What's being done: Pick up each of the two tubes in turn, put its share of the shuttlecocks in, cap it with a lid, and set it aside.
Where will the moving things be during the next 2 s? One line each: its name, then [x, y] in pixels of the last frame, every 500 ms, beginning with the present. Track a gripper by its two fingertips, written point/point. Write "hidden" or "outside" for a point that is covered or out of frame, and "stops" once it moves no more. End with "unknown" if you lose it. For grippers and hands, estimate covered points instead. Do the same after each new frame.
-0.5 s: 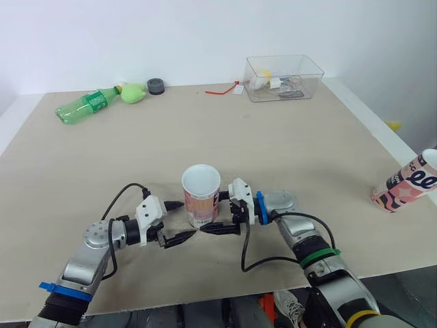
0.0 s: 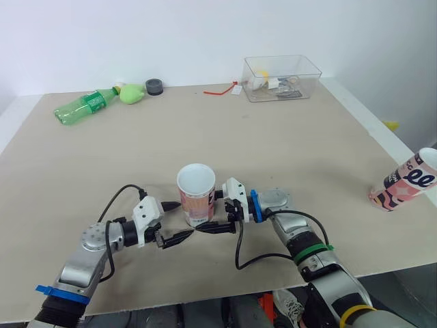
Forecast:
pink patterned tube with white lid: [197, 195] [199, 192] [212, 176] [274, 165] [347, 156]
left gripper: [182, 204]/[194, 230] [169, 206]/[183, 234] [172, 203]/[186, 232] [187, 200]/[198, 230] [202, 197]/[211, 230]
right gripper: [195, 228]/[197, 197] [195, 224]/[198, 197] [203, 207]/[208, 185] [255, 189]/[271, 176] [318, 171]/[347, 169]

